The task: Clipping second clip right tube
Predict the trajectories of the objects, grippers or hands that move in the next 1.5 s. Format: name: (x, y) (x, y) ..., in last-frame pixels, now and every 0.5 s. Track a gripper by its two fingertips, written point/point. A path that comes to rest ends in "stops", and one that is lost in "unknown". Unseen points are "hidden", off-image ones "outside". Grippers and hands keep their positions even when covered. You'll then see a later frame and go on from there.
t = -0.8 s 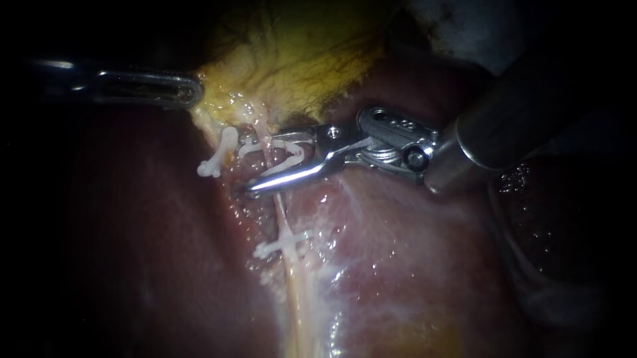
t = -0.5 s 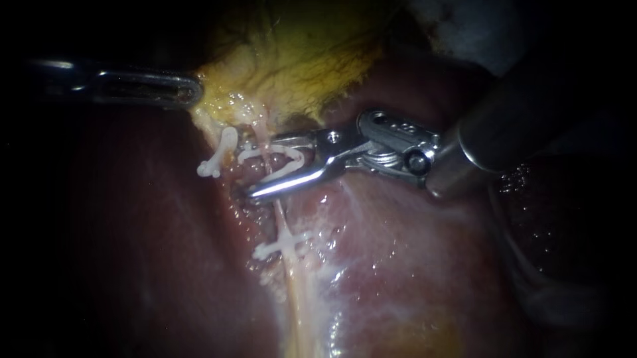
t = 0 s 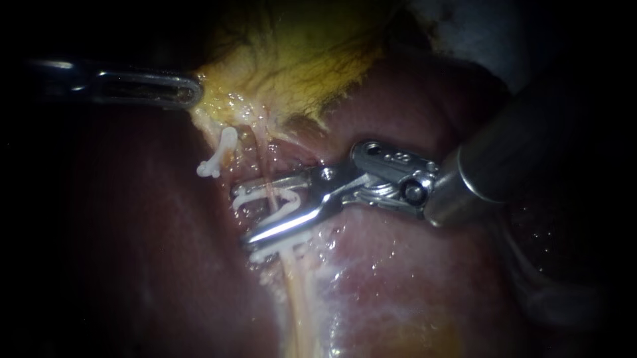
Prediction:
white surgical clip: (268, 211) (265, 221) (263, 232) (261, 241)
right gripper: (233, 190)/(245, 242) (229, 208)/(240, 249) (225, 227)/(234, 257) (222, 242)/(230, 263)

